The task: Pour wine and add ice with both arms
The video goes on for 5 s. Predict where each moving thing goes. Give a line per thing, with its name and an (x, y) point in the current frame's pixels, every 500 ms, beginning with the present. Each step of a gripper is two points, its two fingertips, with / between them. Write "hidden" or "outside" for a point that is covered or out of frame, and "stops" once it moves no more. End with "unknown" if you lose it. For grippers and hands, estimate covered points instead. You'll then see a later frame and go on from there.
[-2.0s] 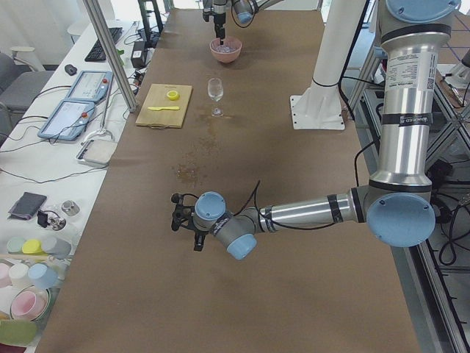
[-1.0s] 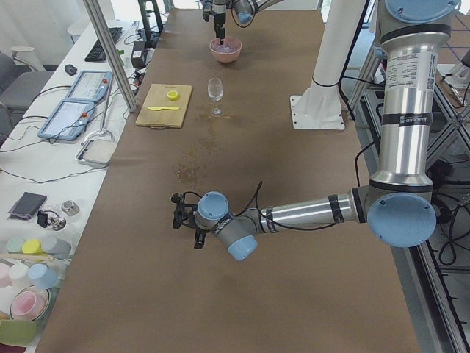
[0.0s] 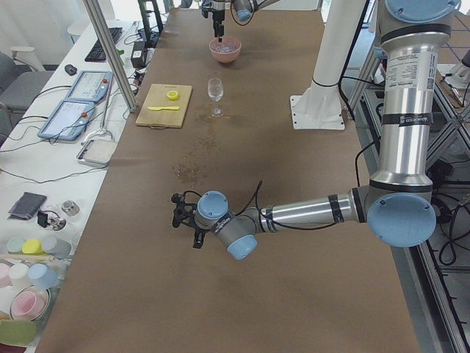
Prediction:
robot's left gripper: (196, 242)/(201, 219) (196, 244)/(202, 222) (195, 248)/(203, 227) (191, 255)/(201, 234) (189, 255)/(200, 235) (188, 243)/(199, 222) (188, 226)/(200, 206) (189, 219)/(199, 199) (184, 231)/(195, 211) (179, 225)/(191, 205) (181, 215)/(191, 196)
robot's right gripper: (219, 44)/(216, 39) (216, 36)/(213, 32) (216, 29)/(213, 24) (218, 21)/(214, 16) (220, 18)/(216, 13) (222, 19)/(218, 13) (223, 19)/(218, 13) stops

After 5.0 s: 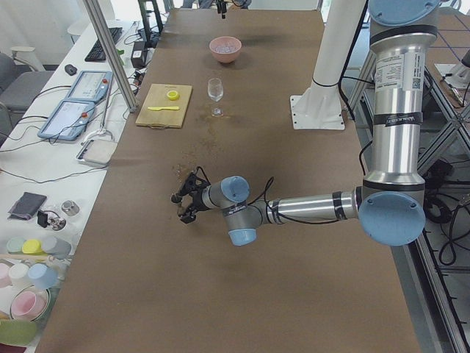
steel jigger: (178, 204) (178, 204) (178, 204) (178, 204) (178, 204) (178, 204) (178, 204) (178, 204) (177, 204) (178, 196) (185, 165)
robot's left gripper: (180, 216)/(191, 197) (183, 212)/(192, 194) (183, 212)/(192, 194) (180, 212)/(189, 194) (177, 213)/(187, 196) (174, 215)/(183, 198) (172, 215)/(181, 198) (172, 215)/(181, 198) (173, 212)/(177, 202) (173, 204)/(176, 198) (172, 179)/(175, 173)

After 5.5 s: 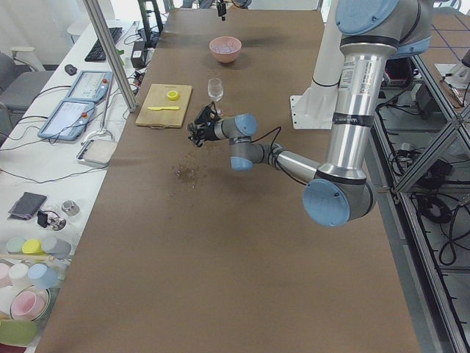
steel jigger: (192, 133) (212, 93) (214, 84) (213, 83) (209, 84) (206, 86) (205, 84) (201, 88) (194, 97) (186, 106) (180, 125)
robot's left gripper: (189, 138)/(192, 134) (210, 98)/(212, 95) (212, 92)/(215, 91) (210, 88)/(213, 88) (206, 83)/(209, 86) (203, 82)/(206, 86) (202, 82)/(206, 86) (202, 79)/(206, 83) (200, 76)/(204, 81) (187, 84)/(191, 88) (175, 126)/(180, 127)

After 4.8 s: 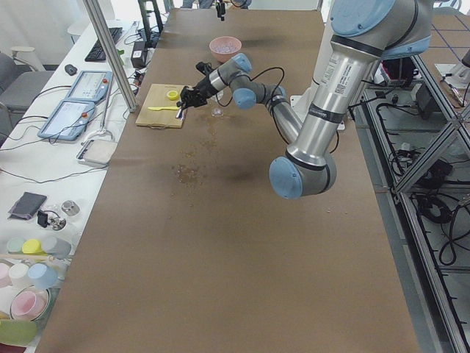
steel jigger: (181, 111) (178, 148) (175, 184) (176, 197) (178, 202) (180, 204) (183, 206) (184, 207) (184, 207) hidden hidden
robot's left gripper: (177, 107)/(182, 109) (170, 167)/(175, 165) (170, 199)/(174, 194) (174, 203)/(177, 198) (176, 207)/(179, 201) (176, 210)/(185, 196) (192, 224)/(203, 205) (204, 228)/(213, 208) (200, 234)/(206, 210) (194, 249)/(202, 225) (192, 252)/(200, 227)
robot's right gripper: (223, 23)/(219, 20) (222, 23)/(218, 20) (221, 22)/(218, 19) (221, 22)/(218, 18) (221, 22)/(218, 19) (221, 22)/(218, 19) (221, 22)/(218, 18) (221, 21)/(218, 17) (220, 20)/(217, 17) (220, 25)/(218, 20) (225, 39)/(223, 33)

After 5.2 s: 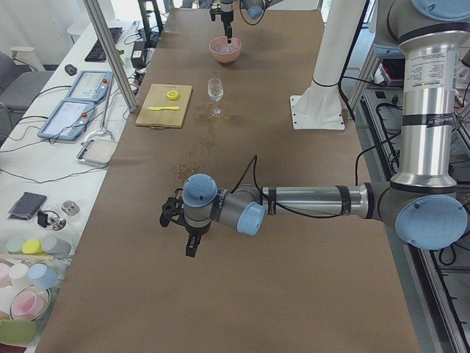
clear ice cube: (229, 50) (229, 50) (229, 50) (229, 51) (228, 50) (226, 52) (225, 58) (224, 64) (221, 71) (218, 79) (217, 88)
robot's left gripper: (193, 252)/(201, 227) (193, 252)/(201, 228) (194, 253)/(202, 229) (194, 254)/(202, 229) (194, 254)/(202, 229) (194, 254)/(202, 229) (195, 258)/(202, 234) (190, 262)/(198, 237) stops
robot's right gripper: (228, 45)/(226, 38) (231, 52)/(229, 45) (231, 54)/(229, 48) (229, 55)/(227, 50) (228, 54)/(227, 52) (223, 49)/(222, 47) (220, 54)/(220, 52) (224, 68)/(224, 66) (220, 77)/(220, 75) (216, 80)/(217, 79) (214, 80)/(217, 75)

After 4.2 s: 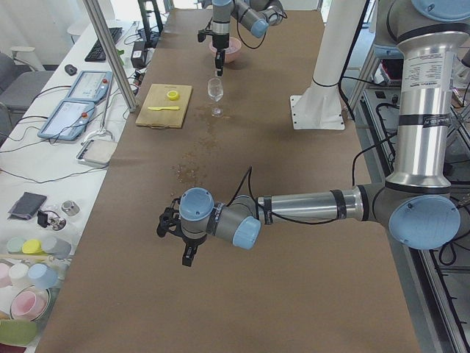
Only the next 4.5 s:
clear ice cube: (219, 75) (218, 83) (217, 92) (216, 96) stops
robot's left gripper: (189, 260)/(198, 236) (189, 260)/(198, 236) (188, 258)/(197, 234) (186, 253)/(195, 229) (188, 252)/(195, 228) (193, 255)/(200, 230) (192, 251)/(200, 227) (193, 249)/(202, 225) (200, 246)/(208, 222) (203, 246)/(211, 222)
robot's right gripper: (218, 78)/(219, 77) (215, 81)/(217, 78) (212, 74)/(216, 68) (212, 43)/(213, 38) (220, 24)/(218, 19) (225, 17)/(221, 12) stops

